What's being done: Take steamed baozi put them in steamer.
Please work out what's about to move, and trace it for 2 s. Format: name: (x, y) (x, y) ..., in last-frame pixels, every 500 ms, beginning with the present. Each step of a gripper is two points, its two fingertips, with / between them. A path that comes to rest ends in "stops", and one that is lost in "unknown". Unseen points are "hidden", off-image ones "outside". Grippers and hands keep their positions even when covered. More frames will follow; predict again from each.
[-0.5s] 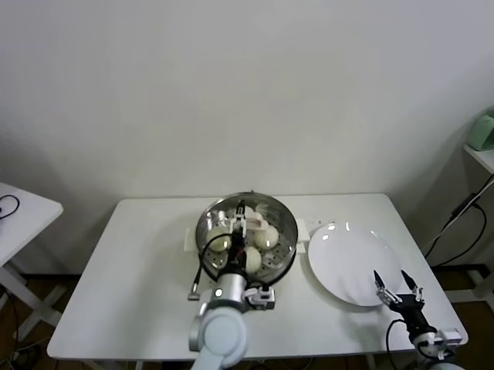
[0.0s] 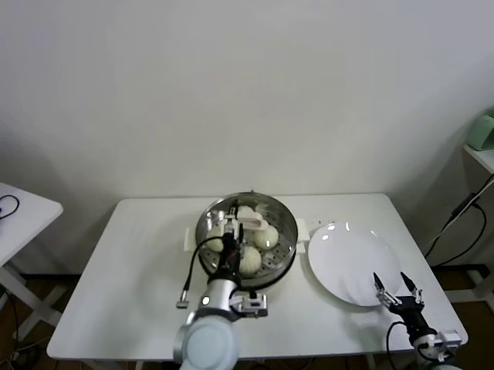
robot's left gripper: (234, 202)/(240, 224) (190, 199)/(213, 220) (137, 229)/(171, 237) (112, 260)/(145, 260) (105, 268)/(138, 266)

